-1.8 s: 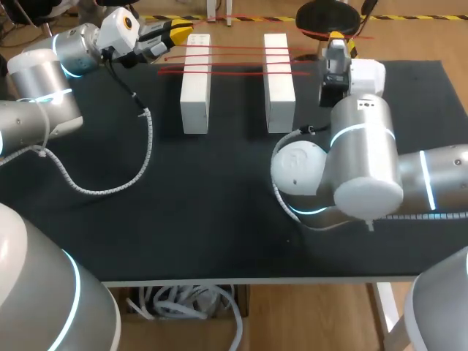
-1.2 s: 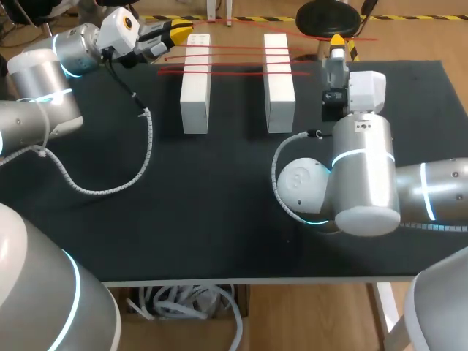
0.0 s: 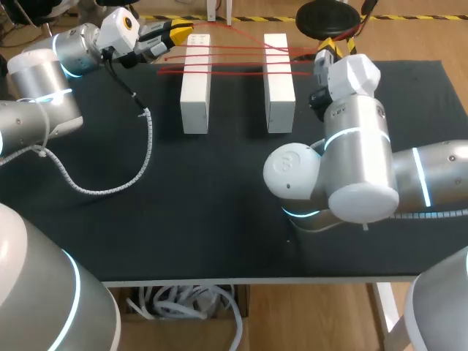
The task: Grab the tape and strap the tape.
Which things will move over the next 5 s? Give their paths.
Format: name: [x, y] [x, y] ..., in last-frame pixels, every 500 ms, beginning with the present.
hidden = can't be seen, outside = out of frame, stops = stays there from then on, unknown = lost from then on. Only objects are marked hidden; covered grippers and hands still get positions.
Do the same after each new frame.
red cable tie: [276, 48] [274, 52] [276, 56] [274, 57] [273, 59] [273, 61] [276, 66] [277, 70] [280, 76] stops
robot's left gripper: [187, 26] [187, 26] [189, 30] [191, 23] [199, 9] [207, 3] outside [240, 5] [242, 17] [238, 20] [238, 21]

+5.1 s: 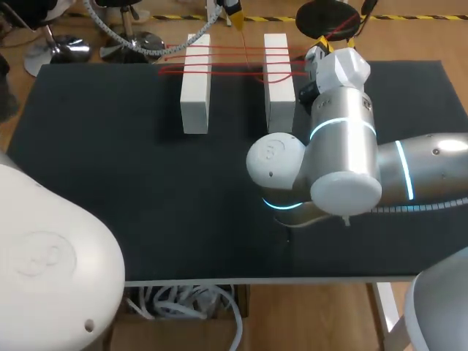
red cable tie: [281, 78] [281, 78] [281, 80] [278, 86] [270, 86] [267, 86] [268, 86] [271, 84] [280, 77] [288, 68] [290, 62]
robot's right gripper: [324, 43] [323, 43] [318, 47] [305, 56] [285, 48] [285, 49] [286, 48] [291, 42] [291, 29] [296, 33] [300, 39]

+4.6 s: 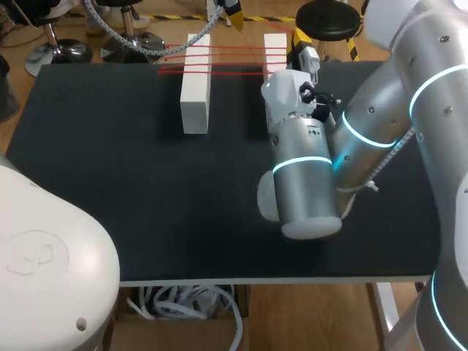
red cable tie: [289, 66] [291, 61] [292, 57] [294, 52] [295, 47] [296, 41] [300, 34] [301, 35] [300, 35] [296, 37] [291, 38]
robot's right gripper: [298, 35] [299, 38] [297, 23] [295, 19] [296, 18] [287, 8] [301, 0] [301, 6] [300, 5] [288, 9] [277, 11]

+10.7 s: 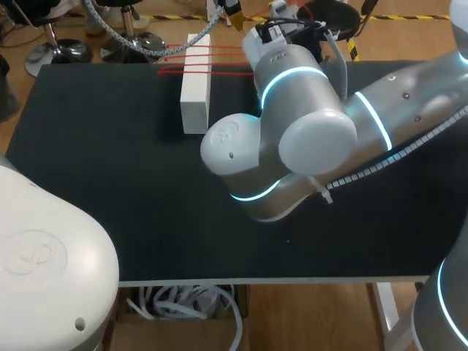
robot's right gripper: [277, 7] [273, 12] [261, 12] [271, 4] [274, 12] [273, 7] [276, 4] [274, 8] [272, 7] [270, 12] [273, 8]

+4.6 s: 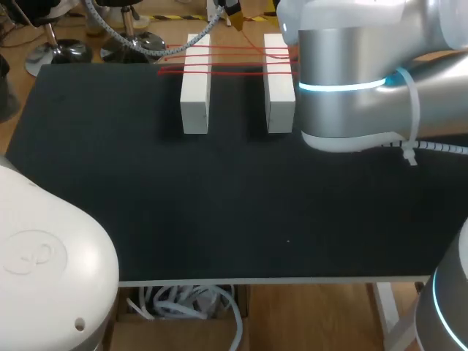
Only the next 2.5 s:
red cable tie: [295, 37] [296, 39] [296, 43] [292, 51] [266, 88] [236, 133]
robot's left gripper: [237, 21] [237, 21] [237, 21] [237, 21] [212, 51] [165, 118]
robot's right gripper: [270, 12] [274, 9] outside outside stops

